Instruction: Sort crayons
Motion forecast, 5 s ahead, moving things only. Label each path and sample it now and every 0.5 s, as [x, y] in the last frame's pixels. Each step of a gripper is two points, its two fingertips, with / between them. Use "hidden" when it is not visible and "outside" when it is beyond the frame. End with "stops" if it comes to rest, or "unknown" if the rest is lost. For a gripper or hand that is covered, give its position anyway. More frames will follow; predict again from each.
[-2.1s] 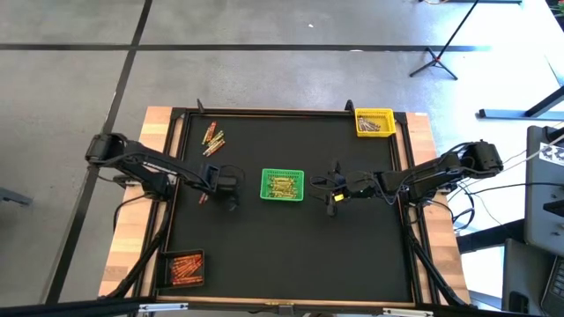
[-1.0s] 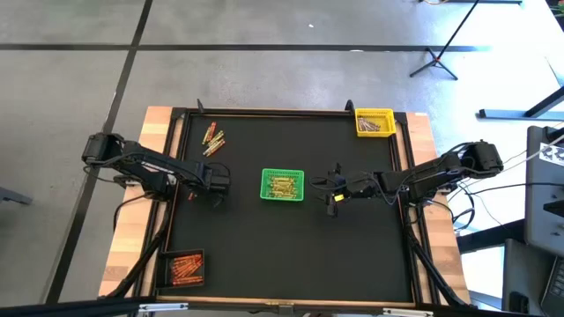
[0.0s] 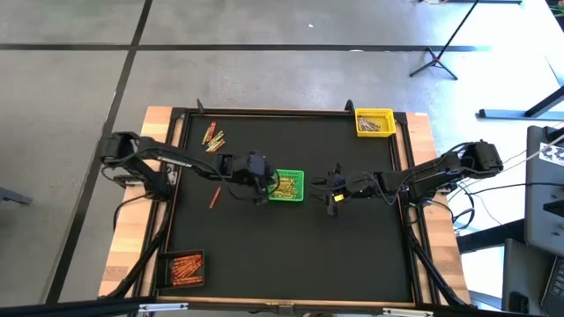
red-orange crayon: [215, 197] [224, 201] [223, 201] [223, 201] [222, 201] [222, 201] [222, 201] [222, 201] [228, 197] [243, 188] [269, 185]
left gripper: [271, 184]/[271, 180] [279, 186]/[279, 182] [277, 187]/[277, 183] [274, 189]/[275, 184] [271, 190]/[272, 184] [264, 190]/[264, 181] [235, 197]/[235, 186] [222, 202]/[223, 195] [228, 197]/[228, 194] [243, 188]/[243, 185] [268, 185]/[268, 182]

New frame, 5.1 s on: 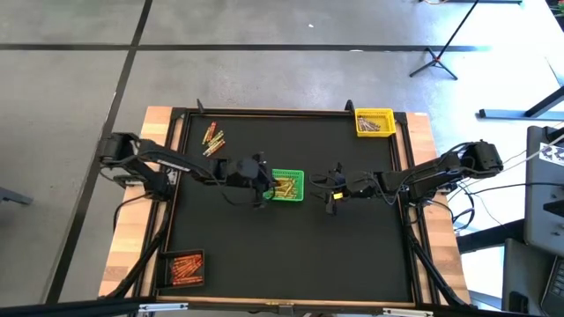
orange crayon: [216, 148] [216, 148] [216, 148] [216, 148] [216, 148] [216, 149] [217, 151] [218, 153] [218, 174] [216, 187] [212, 200]
left gripper: [273, 185]/[273, 181] [277, 187]/[277, 178] [248, 171]/[248, 160] [230, 155]/[225, 146] [221, 151]/[216, 144] [219, 151]/[214, 146] [219, 153]/[215, 148] [219, 154]/[217, 151] [218, 175]/[215, 173] [216, 188]/[214, 185] [213, 200]/[211, 197]

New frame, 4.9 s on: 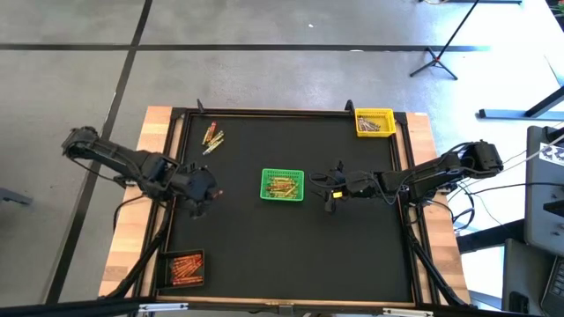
orange crayon: [213, 195] [202, 232] [191, 266] stops
left gripper: [214, 195]/[212, 192] [201, 232]/[203, 228] [189, 266]/[196, 261] [195, 249]/[202, 243] [220, 176]/[220, 167] [223, 151]/[217, 144] [218, 149]/[211, 142] stops
right gripper: [313, 178]/[310, 191] [313, 178]/[310, 191] [313, 178]/[310, 191] [313, 175]/[311, 188] [321, 151]/[316, 164] [322, 147]/[317, 159] stops

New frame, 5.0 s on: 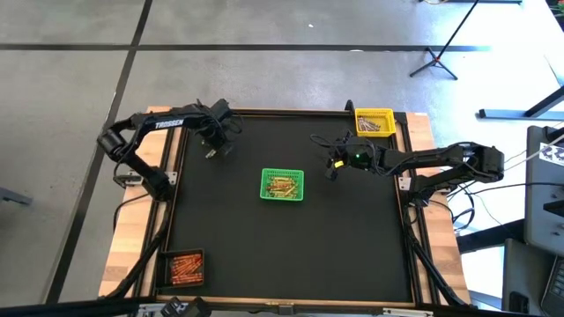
yellow crayon: [215, 151] [215, 151] [215, 150] [214, 149] [214, 149] [233, 159] [252, 168] [266, 176] [272, 179] [279, 183] [282, 186]
left gripper: [217, 149]/[211, 143] [217, 151]/[211, 145] [216, 151]/[211, 146] [216, 150]/[212, 146] [215, 149]/[212, 146] [234, 159]/[232, 156] [252, 169]/[252, 166] [266, 176]/[266, 172] [272, 179]/[271, 173] [278, 181]/[277, 175] [283, 182]/[282, 175]

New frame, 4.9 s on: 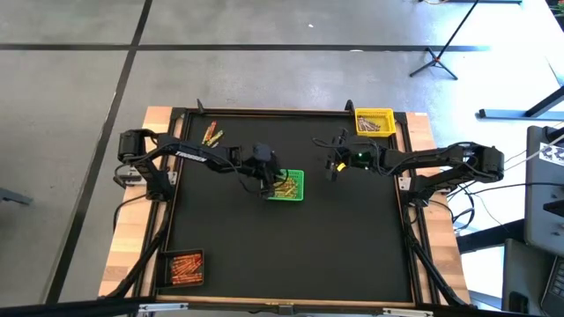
red-orange crayon: [280, 185] [279, 184] [279, 183] [279, 182] [279, 180] [264, 195] [248, 213] hidden hidden [185, 265] [185, 265]
left gripper: [283, 181]/[282, 174] [280, 184]/[279, 178] [278, 186]/[276, 180] [279, 184]/[277, 179] [280, 182]/[279, 178] [265, 196]/[266, 193] [230, 234]/[232, 232] [207, 256]/[210, 253] [204, 254]/[210, 249] [217, 216]/[221, 208] [227, 164]/[224, 155]

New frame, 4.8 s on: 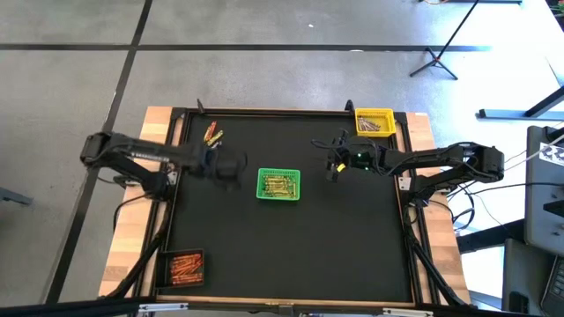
gray-white crayon: [211, 150] hidden hidden hidden [236, 143] [262, 147] [283, 150] [292, 136] [310, 107] hidden hidden
left gripper: [234, 173]/[234, 164] [219, 152]/[213, 144] [214, 152]/[208, 146] [213, 151]/[211, 148] [235, 144]/[234, 141] [261, 148]/[260, 145] [282, 152]/[282, 147] [277, 155]/[277, 146] [266, 157]/[266, 146] [264, 158]/[264, 148] [256, 151]/[254, 141]
right gripper: [317, 147]/[315, 158] [316, 147]/[314, 158] [316, 147]/[314, 158] [316, 147]/[314, 158] [316, 143]/[312, 156] [298, 144]/[296, 156] [283, 146]/[283, 155] [291, 134]/[291, 138] [317, 107]/[316, 110] [353, 115]/[351, 120] [363, 117]/[357, 124]

